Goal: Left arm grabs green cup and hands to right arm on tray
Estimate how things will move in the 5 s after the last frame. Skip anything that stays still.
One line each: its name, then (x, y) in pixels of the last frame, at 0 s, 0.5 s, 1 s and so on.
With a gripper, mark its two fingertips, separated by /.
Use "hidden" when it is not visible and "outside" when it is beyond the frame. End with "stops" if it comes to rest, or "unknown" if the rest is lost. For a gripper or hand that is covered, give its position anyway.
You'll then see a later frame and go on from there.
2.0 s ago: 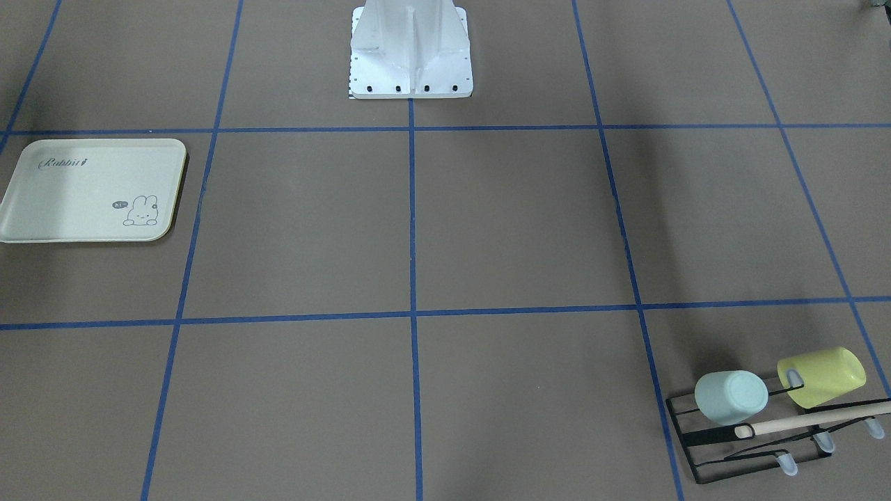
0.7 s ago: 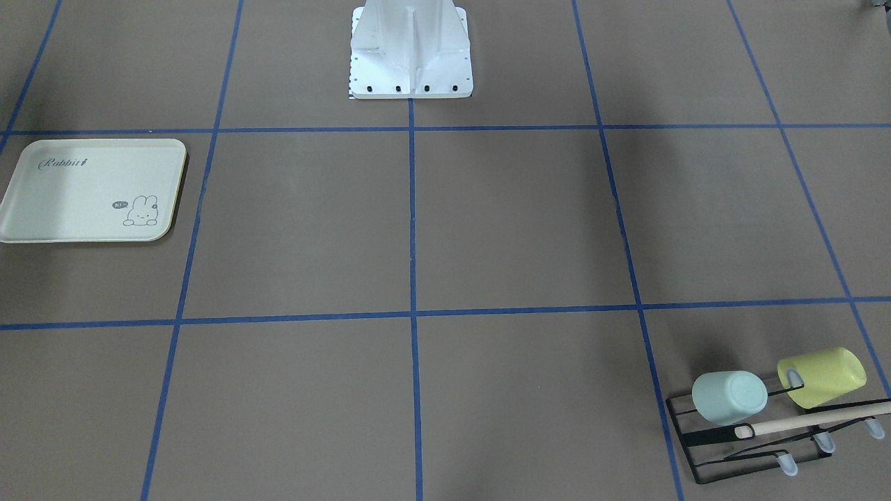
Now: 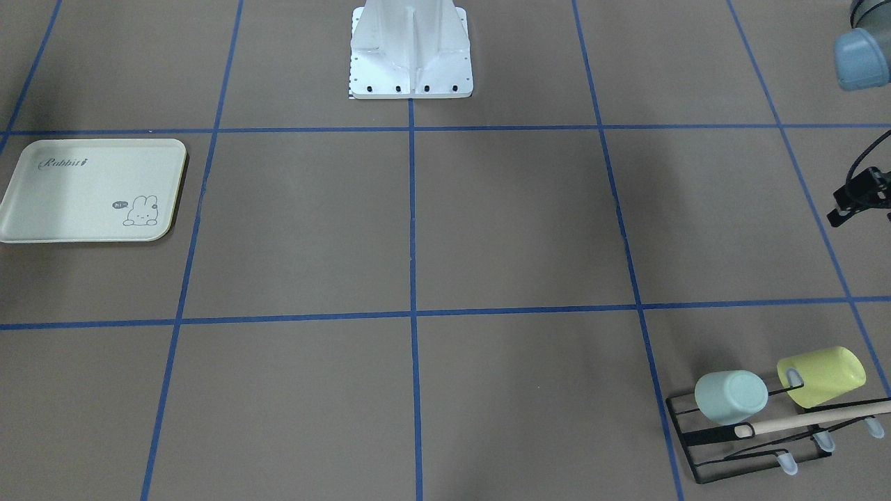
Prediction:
pale green cup: (731, 397) (731, 397) (731, 397) (731, 397) (731, 397) (731, 397) (731, 397) (733, 400) (736, 404) (747, 396) (678, 351)
robot's left gripper: (890, 220)/(835, 220) (809, 279)/(747, 280) (767, 332)/(705, 335) (777, 366)/(712, 369) (775, 383)/(711, 386) (768, 385)/(706, 389) (766, 387)/(708, 390) (765, 390)/(709, 393) (758, 396)/(712, 399) (781, 381)/(729, 384) (721, 297)/(667, 303)

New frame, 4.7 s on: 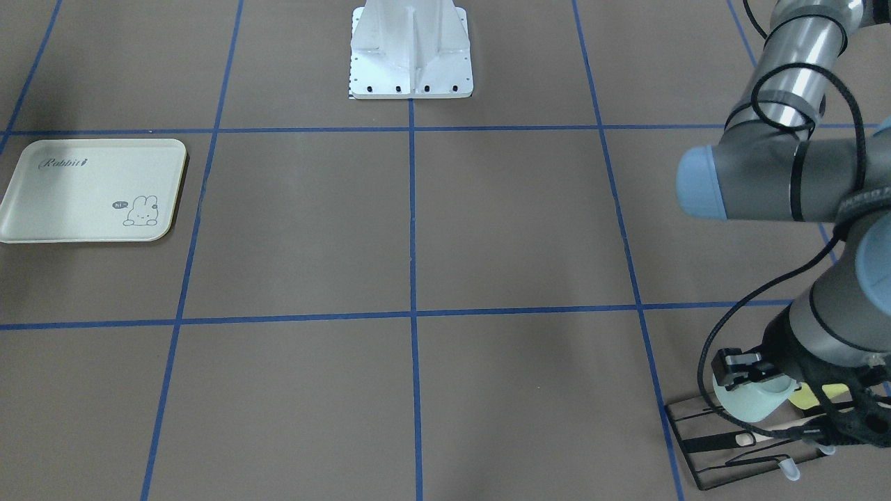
pale green cup: (753, 391) (622, 320) (490, 250) (380, 186) (399, 163) (412, 136) (420, 102) (414, 87) (399, 81) (382, 73) (364, 66)
robot's left gripper: (780, 352)/(725, 356) (638, 255)/(589, 263) (477, 210)/(435, 214) (398, 181)/(365, 182) (395, 164)/(372, 167) (431, 136)/(424, 137) (429, 97)/(429, 99) (414, 85)/(413, 88) (396, 79)/(397, 83) (372, 66)/(372, 71) (363, 62)/(362, 67)
robot's right gripper: outside (11, 221)/outside (120, 231)/(69, 247) (227, 200)/(189, 218) (273, 158)/(245, 185) (318, 120)/(297, 150) (346, 96)/(337, 131) (352, 85)/(348, 121) (356, 78)/(354, 112) (355, 70)/(355, 101) (353, 67)/(355, 92)

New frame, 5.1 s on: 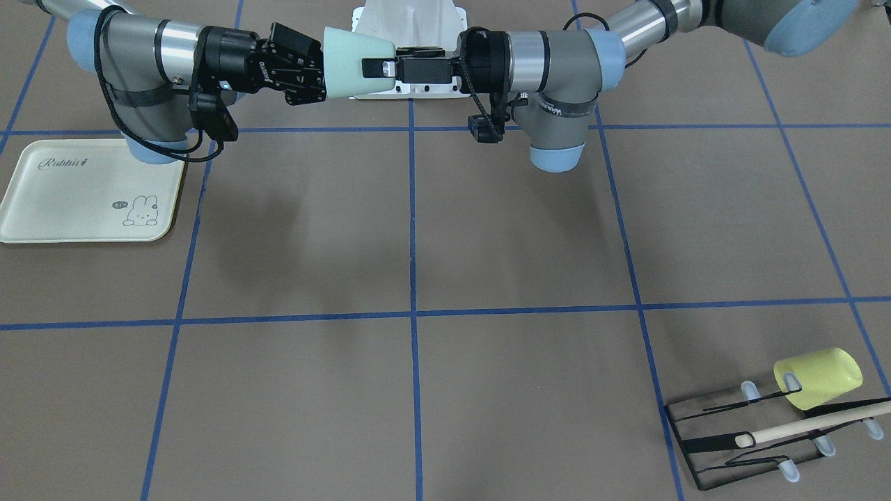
pale green cup: (359, 64) (339, 77) (318, 90) (290, 108) (212, 156) (134, 204) (70, 238) (45, 233) (52, 207) (59, 184) (70, 177)
robot's left gripper: (362, 62)/(361, 68) (368, 62)/(368, 68) (422, 70)/(424, 74) (515, 121)/(509, 112) (639, 180)/(630, 164) (740, 218)/(725, 209) (799, 250)/(776, 249) (880, 278)/(841, 280) outside/(868, 248) outside/(852, 219) outside/(847, 212)
robot's right gripper: (353, 70)/(355, 88) (353, 77)/(353, 79) (343, 77)/(343, 78) (293, 124)/(293, 126) (224, 186)/(223, 187) (112, 230)/(111, 231) (44, 252)/(42, 253) (29, 236)/(27, 236) (31, 200)/(29, 200) (44, 184)/(42, 185) (62, 175)/(60, 176)

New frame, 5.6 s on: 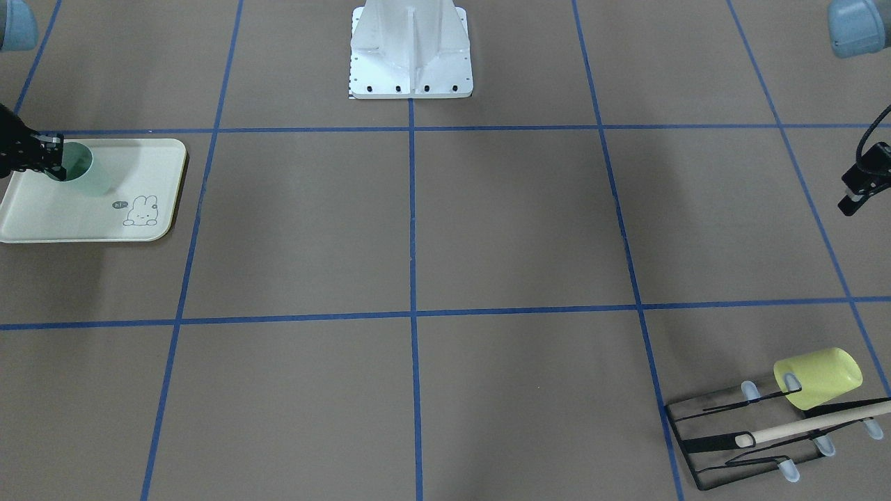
robot's left gripper: outside/(846, 212) outside/(845, 211) outside/(843, 210) outside/(841, 202) outside/(843, 196) outside outside outside stops
robot's right gripper: (64, 174)/(62, 175) (65, 175)/(58, 177) (68, 171)/(31, 177) (19, 179)/outside outside outside outside outside outside stops

